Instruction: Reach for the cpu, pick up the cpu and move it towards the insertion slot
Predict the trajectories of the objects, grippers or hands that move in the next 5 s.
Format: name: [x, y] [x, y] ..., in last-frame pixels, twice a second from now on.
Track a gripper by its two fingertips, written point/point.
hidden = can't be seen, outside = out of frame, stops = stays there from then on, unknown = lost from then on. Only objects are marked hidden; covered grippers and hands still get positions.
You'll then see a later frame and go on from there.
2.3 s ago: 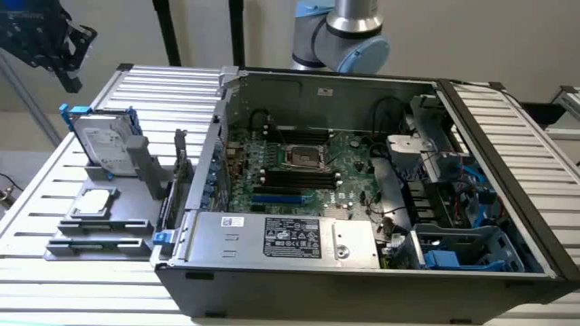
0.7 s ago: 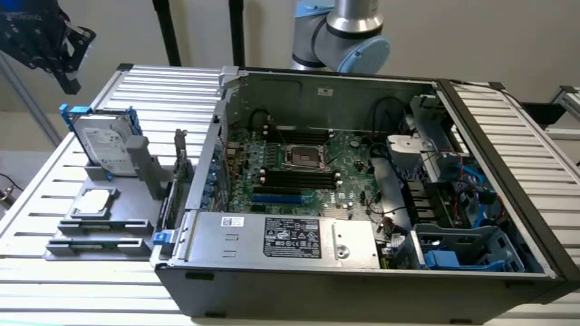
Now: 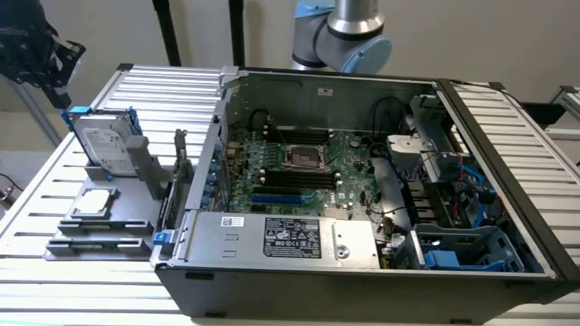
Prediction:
gripper: [64, 102]/[64, 102] [58, 112]/[57, 112] [52, 120]/[52, 120] [49, 127]/[49, 127] [50, 128]/[48, 128] [58, 129]/[40, 128] [64, 128]/[29, 127] [67, 131]/[27, 130] [68, 136]/[29, 135] [71, 140]/[32, 139] [74, 144]/[36, 143]

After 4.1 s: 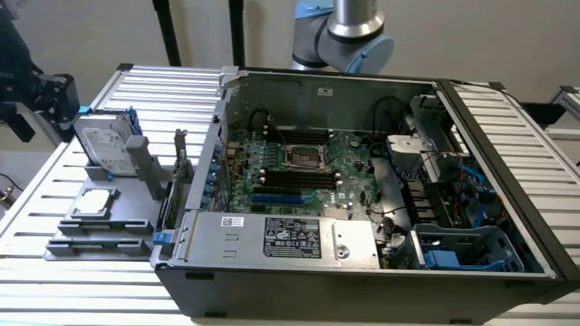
gripper: [69, 137]/[30, 136] [71, 141]/[33, 140] [74, 145]/[36, 144] [77, 149]/[40, 148] [79, 153]/[43, 152] [83, 157]/[44, 156] [86, 161]/[46, 159] [88, 164]/[49, 163] [91, 168]/[52, 166] [93, 171]/[55, 170] [95, 174]/[57, 173]

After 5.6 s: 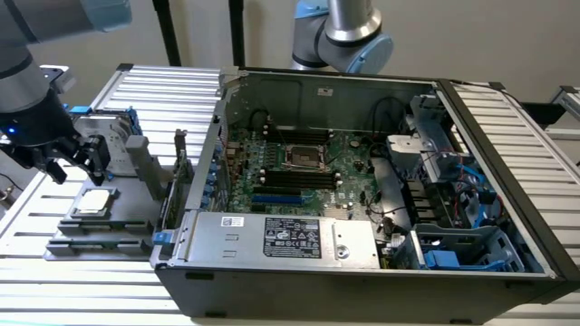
gripper: [98, 178]/[61, 177] [100, 181]/[64, 180] [102, 185]/[67, 183] [104, 188]/[69, 187] [105, 190]/[70, 189] [105, 191]/[71, 190] [106, 192]/[71, 191] stops

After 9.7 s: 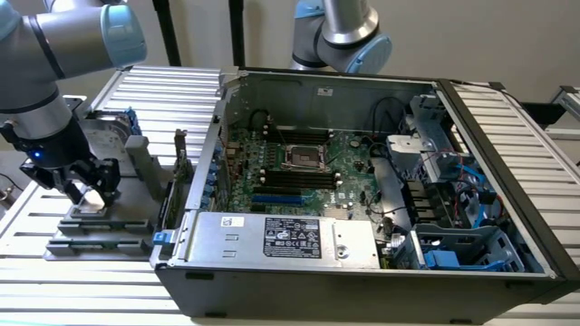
silver square CPU: [92, 202] [92, 201] [92, 201] [92, 200] [90, 197] [85, 191] [78, 183] [77, 175] [76, 167] [76, 158] [77, 150]
gripper: [107, 197]/[75, 196] [106, 197]/[77, 197] [105, 197]/[78, 197] [105, 197]/[78, 197] [103, 195]/[76, 194] [99, 189]/[71, 188] [93, 182]/[64, 181] [88, 175]/[58, 174] [84, 168]/[52, 167] [88, 160]/[55, 159] [99, 151]/[65, 150]

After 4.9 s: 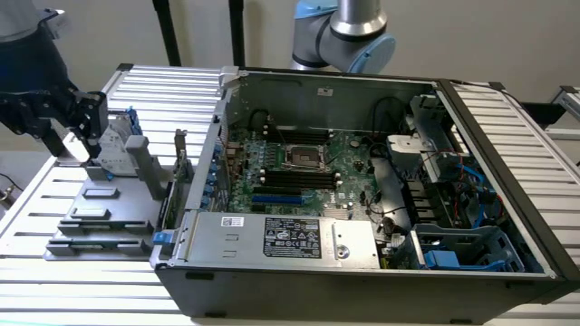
silver square CPU: [75, 151] [86, 143] [97, 135] [111, 129] [127, 126] [143, 122] [159, 120] [177, 120] [195, 120] [211, 121] [227, 121]
gripper: [97, 153]/[63, 152] [108, 143]/[74, 142] [122, 135]/[87, 133] [137, 130]/[102, 128] [153, 126]/[118, 124] [170, 124]/[135, 122] [187, 124]/[153, 122] [204, 124]/[170, 122] [221, 125]/[187, 123] [237, 126]/[204, 124] [254, 126]/[221, 125]

